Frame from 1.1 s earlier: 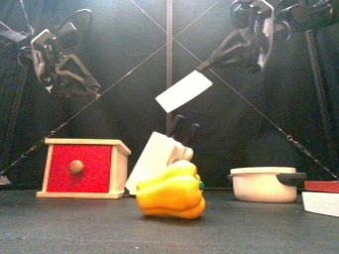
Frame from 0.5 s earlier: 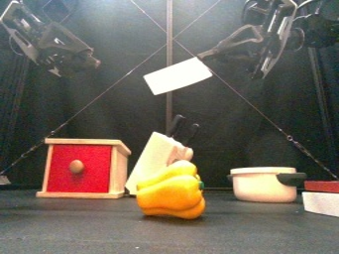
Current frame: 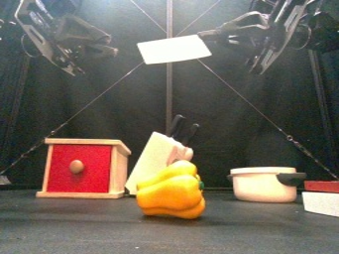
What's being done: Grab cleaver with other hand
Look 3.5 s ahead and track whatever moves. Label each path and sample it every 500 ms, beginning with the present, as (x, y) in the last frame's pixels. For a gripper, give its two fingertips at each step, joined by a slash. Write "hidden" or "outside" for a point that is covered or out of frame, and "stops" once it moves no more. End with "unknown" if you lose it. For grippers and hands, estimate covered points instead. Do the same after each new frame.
white cleaver with black handle: (180, 48) (182, 49) (184, 49) (189, 46) (192, 41) (192, 41) (191, 43) (191, 44)
left gripper: (110, 39)/(117, 52) (132, 35)/(131, 56) (154, 32)/(146, 61) (167, 25)/(155, 58) (169, 36)/(160, 54) (170, 40)/(162, 49) (169, 42)/(163, 49) (169, 45)/(164, 48)
right gripper: (203, 33)/(208, 38) (205, 35)/(210, 39) (208, 36)/(212, 40) (212, 33)/(217, 38) (216, 30)/(220, 34) (215, 30)/(220, 35) (220, 30)/(220, 41) (225, 29)/(220, 47)

